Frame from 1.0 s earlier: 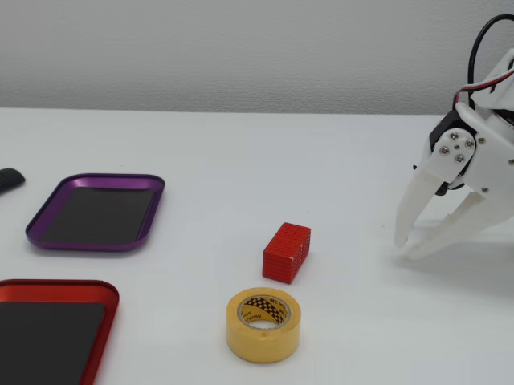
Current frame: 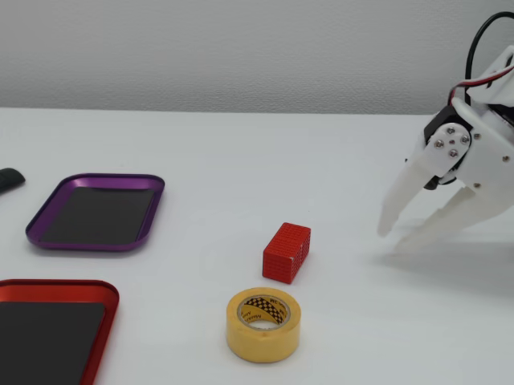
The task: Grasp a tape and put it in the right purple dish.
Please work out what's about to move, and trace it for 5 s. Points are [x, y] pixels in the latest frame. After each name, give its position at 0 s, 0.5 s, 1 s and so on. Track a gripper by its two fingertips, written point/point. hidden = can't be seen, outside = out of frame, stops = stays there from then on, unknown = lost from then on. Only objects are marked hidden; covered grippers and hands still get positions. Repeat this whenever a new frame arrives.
yellow tape roll: [263, 325] [263, 325] [263, 325] [263, 325] [263, 325] [252, 253] [232, 134] [203, 53] [139, 125] [104, 160] [100, 205]
white robot gripper: [381, 235]/[396, 251] [340, 258]/[374, 266] [299, 281]/[352, 282] [273, 298]/[336, 296] [267, 309]/[329, 309] [256, 246]/[304, 256] [242, 135]/[267, 161] [217, 61]/[225, 96] [152, 133]/[164, 157] [116, 167]/[129, 184] [126, 131]/[157, 141]

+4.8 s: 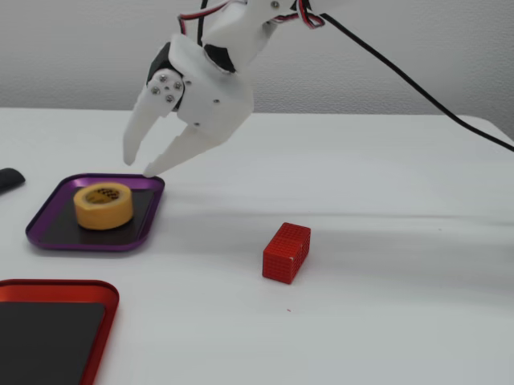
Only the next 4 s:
white robot gripper: [128, 164]/[146, 176] [123, 80]/[174, 88] [238, 59]/[280, 94] [352, 39]/[386, 99] [383, 109]/[407, 155] [393, 202]/[408, 223] [398, 239]/[408, 250] stops

